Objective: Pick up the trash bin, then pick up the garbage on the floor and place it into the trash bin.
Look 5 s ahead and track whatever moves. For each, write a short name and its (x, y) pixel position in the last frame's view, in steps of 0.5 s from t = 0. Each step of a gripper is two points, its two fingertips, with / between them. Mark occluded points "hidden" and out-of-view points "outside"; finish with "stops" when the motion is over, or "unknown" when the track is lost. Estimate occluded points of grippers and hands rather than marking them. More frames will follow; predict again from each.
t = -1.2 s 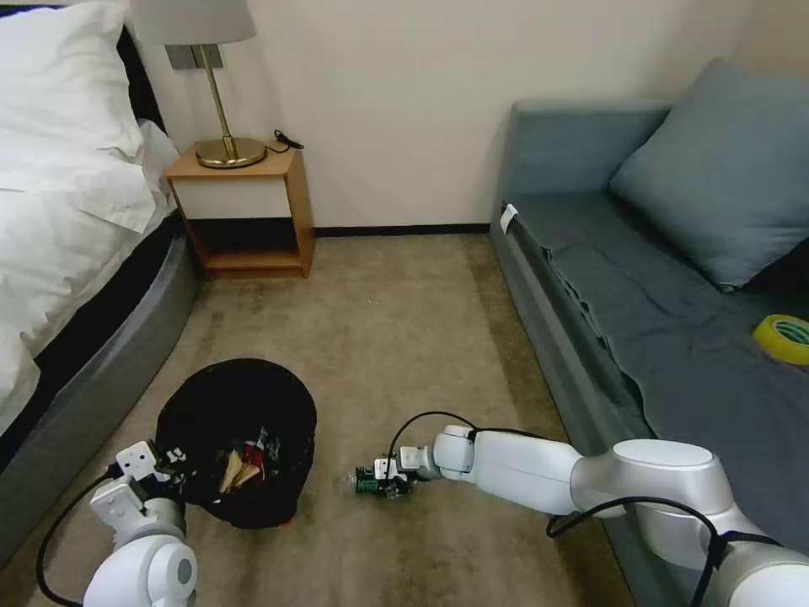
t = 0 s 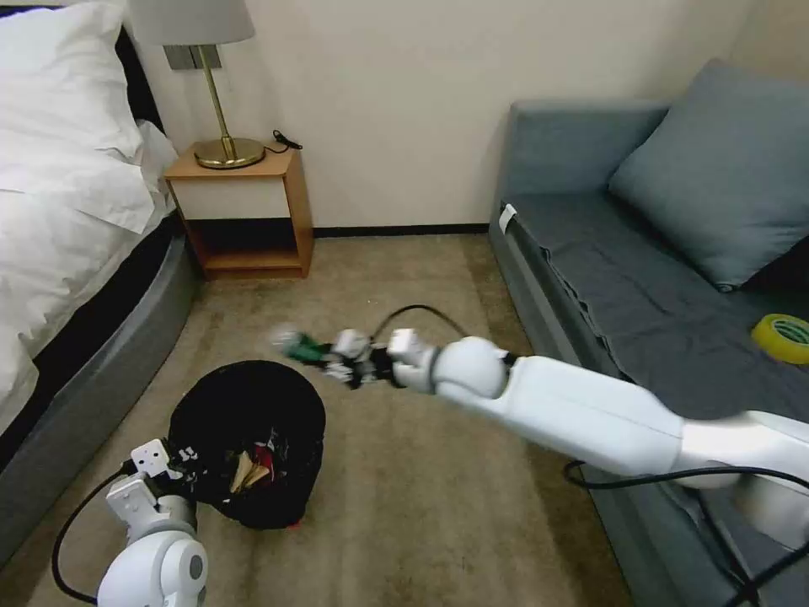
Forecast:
plastic bottle with green label: (307, 349) (276, 381) (250, 406) (292, 451) (285, 454) (283, 453) stops
robot's left gripper: (182, 444)/(183, 443) (182, 441)/(184, 441) (184, 441)/(185, 441) (190, 456)/(191, 455) (188, 485)/(189, 484) (154, 463)/(176, 448) (146, 410)/(202, 394) (180, 394)/(241, 387) (198, 393)/(259, 389) (204, 400)/(266, 397) (209, 399)/(271, 396)
robot's right gripper: (324, 352)/(320, 361) (252, 405)/(248, 416) (266, 389)/(248, 428) (269, 346)/(239, 400) (293, 325)/(260, 376) (312, 322)/(279, 371) (382, 284)/(337, 318) (581, 240)/(512, 249) (626, 320)/(551, 313) (594, 353)/(523, 348) (591, 356)/(520, 351)

